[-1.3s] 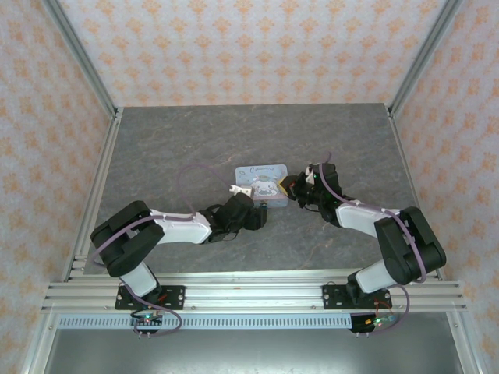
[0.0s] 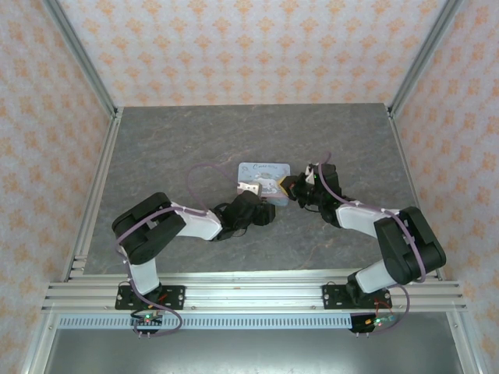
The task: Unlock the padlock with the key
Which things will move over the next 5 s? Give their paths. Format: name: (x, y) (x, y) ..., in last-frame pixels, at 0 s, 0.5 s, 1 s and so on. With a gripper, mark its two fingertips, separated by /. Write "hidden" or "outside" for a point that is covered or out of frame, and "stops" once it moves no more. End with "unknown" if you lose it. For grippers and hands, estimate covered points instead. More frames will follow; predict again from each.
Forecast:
robot's left gripper: (256, 206)/(272, 208) (260, 201)/(275, 204) (266, 201)/(280, 202) (266, 202)/(279, 200) (266, 199)/(278, 196) (265, 201)/(276, 196) (264, 201)/(270, 198) (264, 201)/(269, 198) (264, 200)/(267, 199) (263, 198)/(265, 197) (260, 195)/(261, 194)
robot's right gripper: (280, 183)/(280, 183) (280, 185)/(280, 186) (280, 185)/(280, 185) (280, 185)/(280, 185) (279, 184)/(279, 184) (279, 184)/(279, 184) (279, 183)/(279, 183) (278, 183)/(278, 183) (278, 182)/(278, 182) (279, 182)/(279, 182) (289, 199)/(289, 199)

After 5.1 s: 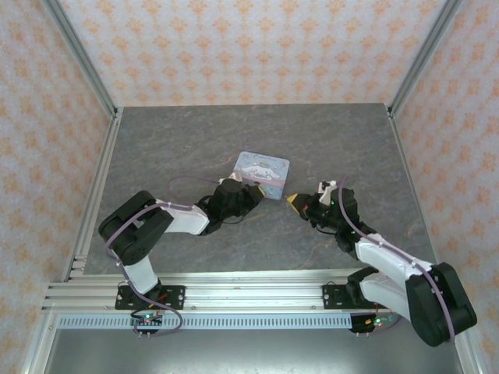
robot's right gripper: (290, 200)/(290, 200) (285, 207)/(285, 207) (280, 201)/(280, 201) (277, 199)/(277, 199) (276, 198)/(276, 198) (273, 196)/(273, 196) (272, 195)/(272, 195) stops

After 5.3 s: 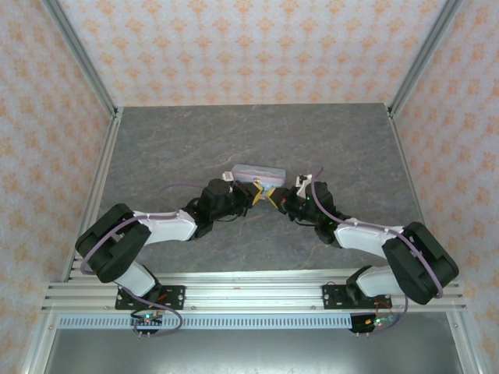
light blue cartoon tin box: (258, 182) (254, 181) (250, 181) (248, 180) (246, 179) (245, 178) (248, 180) (251, 181) (255, 183) stops
small blue padlock: (260, 186) (256, 186) (254, 184) (251, 183) (250, 184) (249, 183) (252, 184) (254, 187) (257, 189) stops
robot's left gripper: (261, 191)/(262, 190) (257, 190)/(258, 189) (256, 189)/(256, 188) (255, 187)/(255, 186) (253, 188)/(253, 187) (252, 187)/(253, 185) (254, 188)/(255, 187) (257, 192)/(257, 191) (259, 194)/(259, 193) (261, 190)/(261, 190) (261, 190)/(261, 189)
robot's right gripper: (268, 194)/(268, 194) (264, 192)/(264, 192) (262, 190)/(262, 190) (262, 188)/(262, 188) (260, 188)/(260, 188) (259, 187)/(259, 187) (262, 190)/(262, 190) (264, 193)/(264, 193) (267, 196)/(267, 196) stops

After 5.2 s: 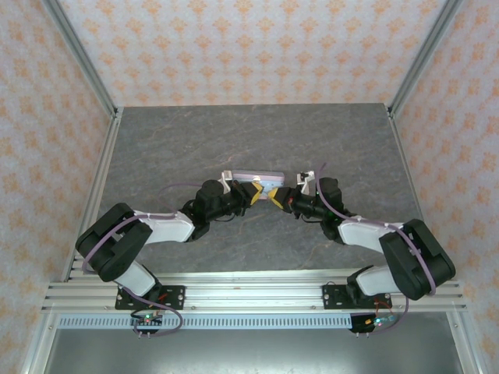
light blue cartoon tin box: (258, 185) (257, 183) (256, 182) (254, 179) (252, 177) stops
robot's right gripper: (270, 195)/(270, 195) (269, 192)/(269, 192) (268, 190)/(268, 190) (265, 185)/(265, 185) (264, 184)/(264, 184) stops

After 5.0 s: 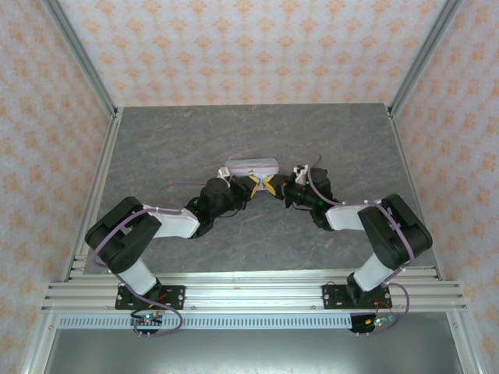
small blue padlock: (255, 179) (256, 181) (256, 185) (256, 189) (252, 194) (254, 196) (255, 192) (255, 192) (254, 193) (253, 193) (251, 197)
robot's left gripper: (258, 183)/(258, 182) (259, 184)/(260, 183) (258, 185)/(259, 184) (258, 192)/(258, 191) (254, 197)/(255, 196) (256, 200)/(257, 199) (257, 196)/(257, 195) (258, 196)/(258, 195) (258, 195)/(258, 195) (257, 195)/(258, 194) (254, 199)/(255, 198)
robot's right gripper: (265, 181)/(265, 181) (263, 183)/(263, 183) (260, 181)/(263, 186) (266, 182)/(274, 194) (275, 197)/(286, 201) (266, 203)/(279, 201) (265, 203)/(276, 199) (261, 204)/(271, 199) (261, 202)/(271, 197) (262, 199)/(264, 198) (259, 210)/(275, 205)

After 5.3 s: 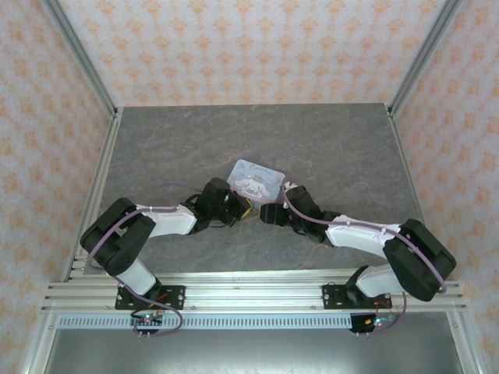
light blue cartoon tin box: (256, 183) (254, 182) (253, 180) (251, 177) (250, 173) (248, 168) (248, 168) (246, 167) (250, 168) (254, 169) (258, 170)
small blue padlock: (249, 203) hidden (246, 203) hidden hidden (247, 191) (246, 189) (245, 188) (249, 189) (253, 190) (257, 192)
robot's left gripper: (250, 208)/(251, 207) (244, 216)/(253, 204) (227, 206)/(244, 190) (209, 196)/(230, 182) (202, 193)/(225, 179) (205, 187)/(229, 175) (206, 186)/(231, 175) (207, 188)/(232, 178) (209, 190)/(234, 179) (225, 194)/(248, 184) (233, 205)/(248, 200)
robot's right gripper: (263, 210)/(278, 211) (259, 202)/(272, 207) (257, 200)/(269, 206) (253, 206)/(264, 211) (247, 187)/(259, 193) (261, 182)/(271, 186) (248, 192)/(258, 195) (246, 191)/(250, 192) (254, 196)/(254, 196) (260, 200)/(260, 200) (259, 197)/(259, 197)

